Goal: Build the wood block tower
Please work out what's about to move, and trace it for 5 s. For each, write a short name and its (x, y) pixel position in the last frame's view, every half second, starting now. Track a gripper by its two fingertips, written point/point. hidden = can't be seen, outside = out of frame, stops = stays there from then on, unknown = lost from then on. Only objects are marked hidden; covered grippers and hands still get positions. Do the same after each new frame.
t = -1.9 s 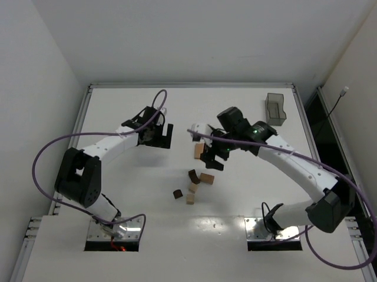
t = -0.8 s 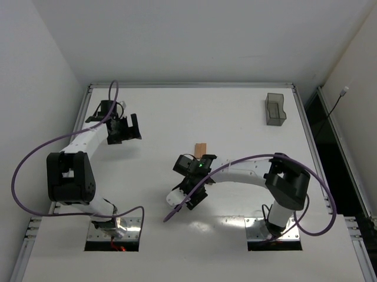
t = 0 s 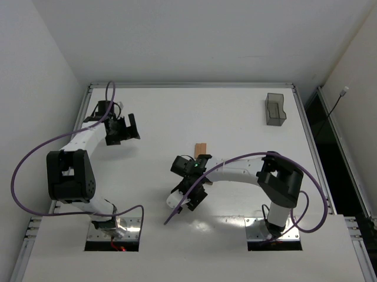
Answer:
robot's right gripper: (194, 202)/(186, 196) (197, 206)/(188, 200) (196, 206)/(192, 204) (181, 182)/(179, 178) (196, 147)/(200, 145) (201, 126)/(206, 126) (197, 137)/(202, 137) (197, 143)/(202, 143) stops

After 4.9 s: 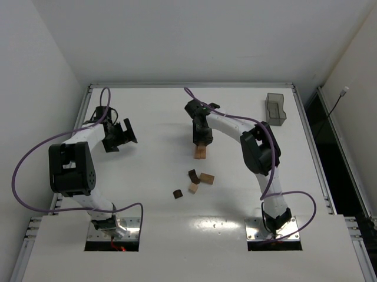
small light wood cube: (193, 188) (193, 188) (193, 188) (193, 188) hidden hidden (186, 179) (186, 179) (186, 179) hidden hidden
robot's right gripper: (199, 145)/(204, 145) (199, 145)/(203, 145) (193, 146)/(208, 145) (188, 153)/(198, 143) (191, 199)/(193, 192) (183, 194)/(186, 189) (177, 186)/(179, 181) (178, 176)/(182, 171) (181, 177)/(185, 170) (181, 183)/(184, 176) (182, 182)/(183, 180)

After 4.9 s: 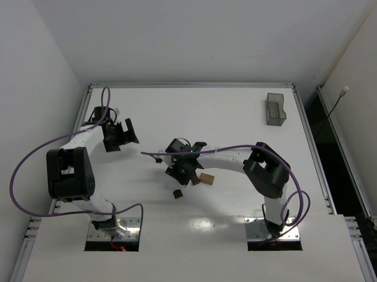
robot's right gripper: (182, 183)/(184, 179) (184, 175)/(186, 172) (187, 147)/(191, 146) (200, 151)/(203, 151) (200, 153)/(204, 152) (201, 153)/(205, 153) (200, 151)/(204, 151) (198, 150)/(202, 150) (198, 150)/(202, 150) (194, 152)/(205, 152) (193, 155)/(204, 150)

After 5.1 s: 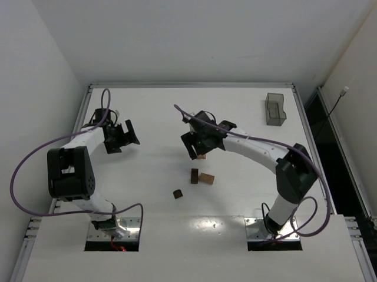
light wood rectangular block: (207, 179) (207, 179) (206, 178) (203, 171) (194, 142) (200, 142) stops
robot's right gripper: (191, 156)/(202, 150) (205, 183)/(208, 173) (206, 182)/(209, 174) (207, 178)/(208, 175) (192, 142)/(195, 141) (199, 142)/(203, 142) (199, 144)/(203, 144) (199, 145)/(203, 145) (190, 145)/(205, 144) (193, 173)/(201, 162) (205, 189)/(205, 184)

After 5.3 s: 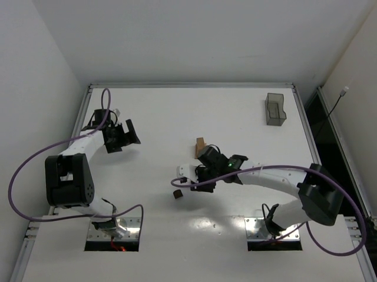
dark wood arch block: hidden hidden hidden (188, 176) (186, 165) (185, 147) (187, 136) (189, 132) (188, 133) (187, 135) (186, 138)
robot's left gripper: (124, 149)/(140, 142) (124, 147)/(140, 141) (124, 148)/(140, 141) (124, 148)/(140, 141) (124, 145)/(140, 140) (147, 135)/(163, 147) (166, 154)/(175, 169) (170, 140)/(182, 153) (176, 142)/(185, 152) (183, 142)/(190, 150) (180, 144)/(187, 151)
robot's right gripper: (198, 190)/(197, 183) (194, 188)/(193, 181) (190, 183)/(190, 180) (190, 182)/(190, 181) (171, 164)/(171, 164) (183, 143)/(183, 143) (186, 130)/(186, 131) (189, 127)/(189, 127) (188, 127)/(188, 127) (187, 130)/(187, 130) (184, 133)/(184, 133)

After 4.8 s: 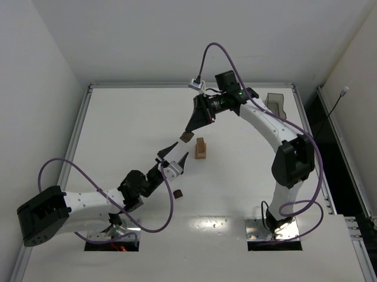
dark wood arch block: (187, 136) (185, 140) (184, 143) (184, 143) (183, 143) (183, 140) (184, 137) (184, 136) (185, 135) (187, 132) hidden
robot's left gripper: (181, 144)/(188, 152) (179, 143)/(186, 151) (178, 143)/(185, 150) (177, 143)/(184, 149) (179, 144)/(183, 147) (181, 141)/(184, 144) (180, 143)/(184, 146) (183, 143)/(187, 147) (180, 146)/(183, 148) (181, 136)/(184, 137) (175, 139)/(179, 140)
robot's right gripper: (186, 131)/(186, 131) (183, 135)/(182, 135) (183, 138)/(183, 138) (183, 138)/(183, 138) (182, 139)/(181, 139) (182, 138)/(181, 139) (198, 120)/(196, 121) (225, 109)/(225, 111) (233, 112)/(233, 114) (237, 114)/(237, 116) (238, 116)/(238, 118)

